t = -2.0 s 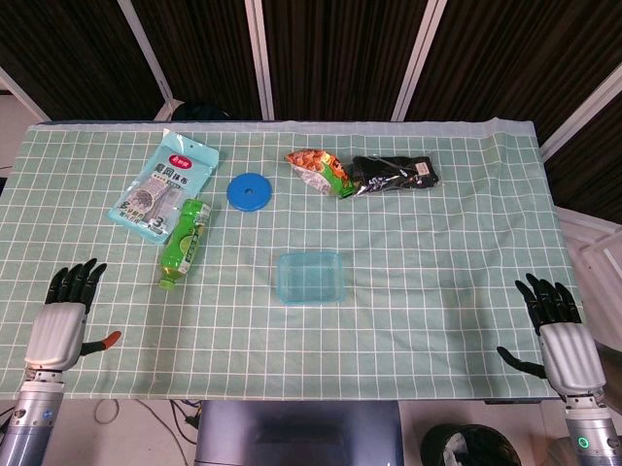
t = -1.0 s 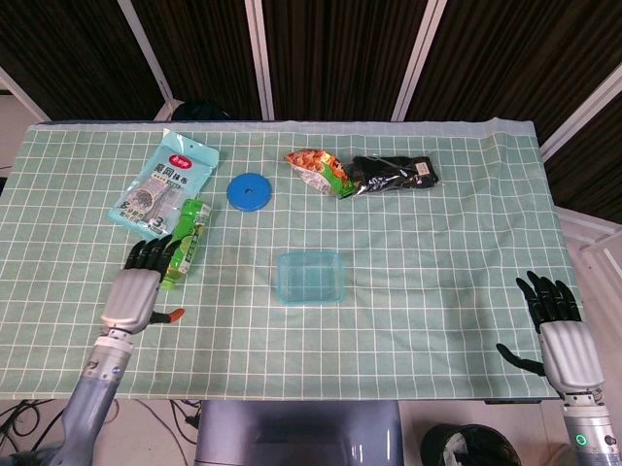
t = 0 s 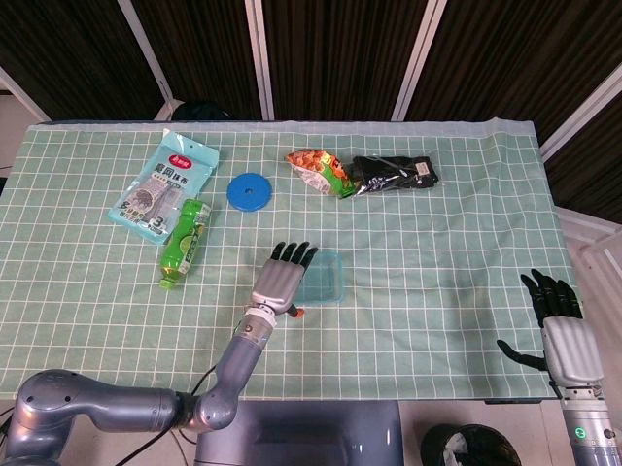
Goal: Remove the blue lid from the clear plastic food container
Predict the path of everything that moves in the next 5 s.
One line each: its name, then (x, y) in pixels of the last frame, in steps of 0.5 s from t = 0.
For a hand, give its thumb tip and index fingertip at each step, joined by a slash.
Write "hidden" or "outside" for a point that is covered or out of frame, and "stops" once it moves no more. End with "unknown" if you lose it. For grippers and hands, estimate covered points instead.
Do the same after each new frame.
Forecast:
blue plastic lid: (310, 277) (312, 265) (312, 262) (314, 261) (315, 258) (322, 260) (333, 280) (341, 291) (346, 302) stops
clear plastic food container: (310, 278) (312, 267) (312, 264) (314, 263) (315, 260) (322, 262) (332, 281) (340, 292) (345, 303) stops
left robot hand: (302, 312)/(317, 249) (300, 292)/(313, 230) (297, 287)/(313, 227) (309, 288)/(330, 228) (307, 286)/(330, 229) (312, 286)/(341, 234) (319, 305)/(354, 253) (324, 314)/(363, 265) (330, 324)/(368, 275) (332, 328)/(368, 279) (332, 329)/(368, 279)
right robot hand: (498, 341)/(521, 276) (497, 342)/(521, 276) (497, 341)/(520, 276) (498, 340)/(522, 275) (499, 340)/(523, 275) (496, 339)/(521, 273) (432, 344)/(445, 278) (373, 347)/(378, 282) (357, 346)/(363, 280) (351, 345)/(359, 277) (349, 341)/(358, 275)

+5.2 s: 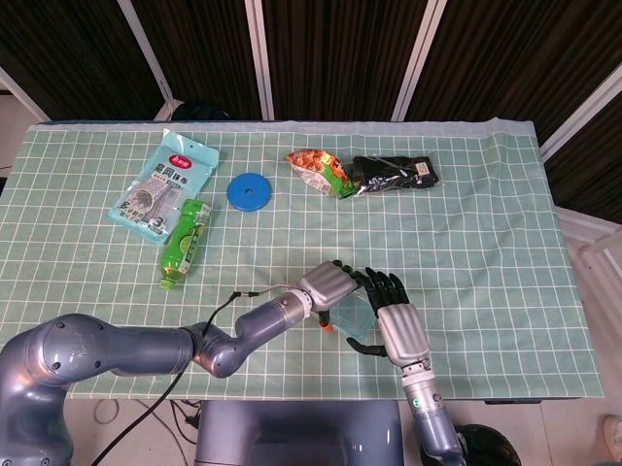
blue plastic lid: (347, 306) (344, 305) (343, 304) (342, 302) (341, 300) (341, 299) (342, 300) (345, 300) (351, 301) (358, 295) (359, 284)
clear plastic food container: (346, 307) (343, 306) (342, 305) (340, 303) (339, 303) (339, 302) (338, 306) (340, 308) (337, 307) (332, 307) (326, 308)
left robot hand: (331, 329)/(368, 279) (329, 328)/(366, 277) (328, 327)/(366, 276) (324, 325)/(364, 275) (323, 324)/(362, 274) (324, 324)/(361, 274) (322, 329)/(359, 280) (324, 331)/(362, 282) (322, 328)/(362, 277) (314, 321)/(356, 268) (295, 311)/(335, 254)
right robot hand: (348, 339)/(358, 274) (348, 338)/(360, 272) (348, 336)/(361, 268) (344, 332)/(357, 264) (341, 330)/(353, 261) (340, 327)/(351, 258) (338, 323)/(345, 256) (349, 320)/(350, 264) (351, 313)/(355, 292) (353, 305)/(365, 305) (362, 288)/(372, 285)

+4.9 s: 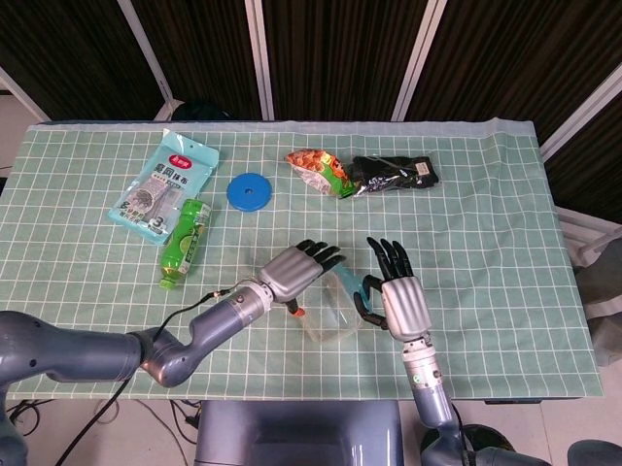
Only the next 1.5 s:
blue plastic lid: (355, 286) (375, 274) (384, 263) (384, 263)
left robot hand: (303, 313)/(345, 257) (260, 305)/(295, 242) (190, 310)/(206, 236) (93, 346)/(86, 272)
right robot hand: (356, 294)/(367, 296) (388, 264)/(389, 242) (460, 253)/(484, 197) (502, 335)/(528, 263)

